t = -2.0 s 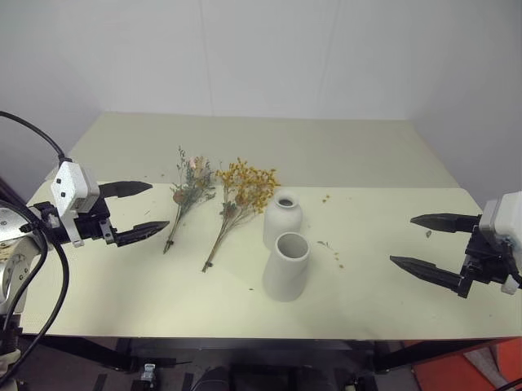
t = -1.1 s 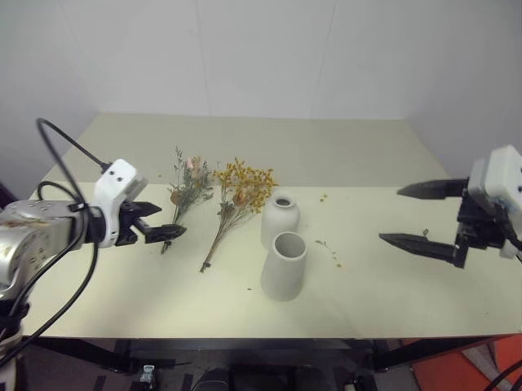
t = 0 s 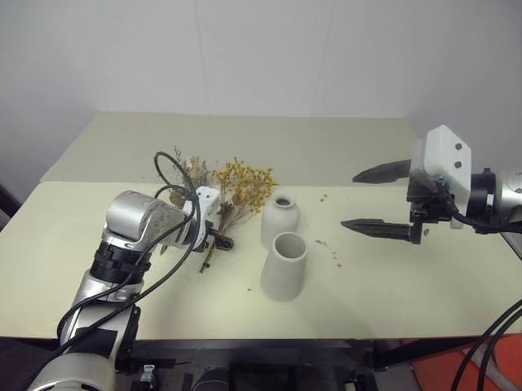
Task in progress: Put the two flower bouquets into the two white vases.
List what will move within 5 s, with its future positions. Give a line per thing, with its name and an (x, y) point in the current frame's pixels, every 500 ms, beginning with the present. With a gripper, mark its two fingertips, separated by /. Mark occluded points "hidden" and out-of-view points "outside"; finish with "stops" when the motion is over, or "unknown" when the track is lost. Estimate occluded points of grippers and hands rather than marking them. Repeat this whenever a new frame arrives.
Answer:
yellow flower bouquet: (240, 205) (240, 205) (244, 205) (241, 128) (237, 37) (259, 29) (297, 55) (299, 70) (299, 102) (270, 143) (262, 161)
left gripper: (209, 226)/(233, 245) (207, 231)/(229, 245) (215, 239)/(220, 242) (228, 179)/(232, 182) (243, 107)/(247, 109) (275, 103)/(279, 106) (294, 142)/(297, 146) (297, 155)/(300, 158) (298, 156)/(303, 165) (279, 171)/(283, 201) (277, 172)/(282, 208)
right gripper: (352, 180)/(340, 222) (352, 178)/(338, 220) (352, 179)/(338, 221) (350, 177)/(333, 218) (349, 173)/(328, 213) (356, 178)/(329, 215) (360, 179)/(330, 214) (365, 180)/(334, 214) (360, 185)/(331, 219) stops

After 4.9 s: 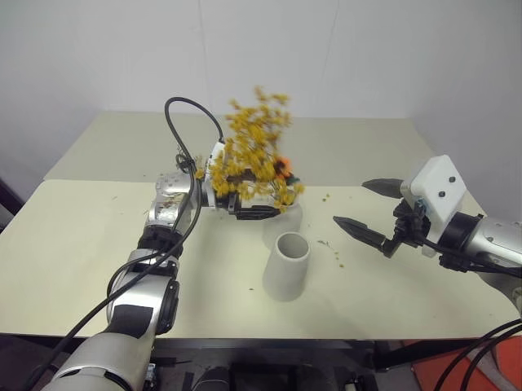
yellow flower bouquet: (258, 162) (280, 158) (285, 157) stops
green and pink flower bouquet: (189, 194) (189, 194) (189, 194) (189, 194) (189, 194) (189, 194) (189, 194) (189, 194) (201, 196) (190, 150) (220, 120)
left gripper: (276, 174)/(281, 211) (281, 162)/(289, 196) (259, 165)/(266, 198) (205, 165)/(214, 194) (164, 186)/(188, 204) (152, 201)/(180, 217) (159, 208)/(184, 222) (170, 209)/(194, 225) (179, 216)/(184, 219) (175, 182)/(180, 186) (212, 169)/(217, 172)
right gripper: (361, 184)/(333, 217) (361, 185)/(332, 217) (358, 187)/(330, 219) (357, 195)/(331, 231) (322, 225)/(309, 273) (308, 222)/(297, 270) (308, 224)/(296, 269) (310, 222)/(296, 266) (311, 222)/(297, 266) (312, 218)/(297, 260) (331, 221)/(311, 259)

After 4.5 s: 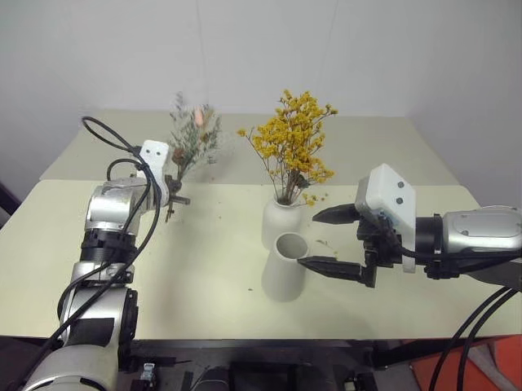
green and pink flower bouquet: (190, 150) (220, 120) (249, 89) (277, 75) (303, 92) (329, 110) (329, 132) (329, 158) (322, 209) (320, 233) (317, 232)
left gripper: (175, 182)/(180, 186) (212, 169)/(217, 172) (249, 155)/(254, 158) (285, 148)/(289, 152) (299, 171)/(303, 175) (314, 194)/(318, 198) (314, 197)/(318, 206) (315, 200)/(319, 215) (295, 203)/(292, 230) (248, 193)/(246, 224) (200, 197)/(202, 232)
right gripper: (312, 218)/(297, 260) (331, 221)/(311, 259) (350, 224)/(325, 259) (368, 227)/(338, 259) (368, 231)/(340, 264) (369, 235)/(342, 269) (367, 239)/(341, 274) (365, 241)/(341, 278) (366, 241)/(342, 277) (378, 241)/(354, 277) (428, 250)/(407, 290)

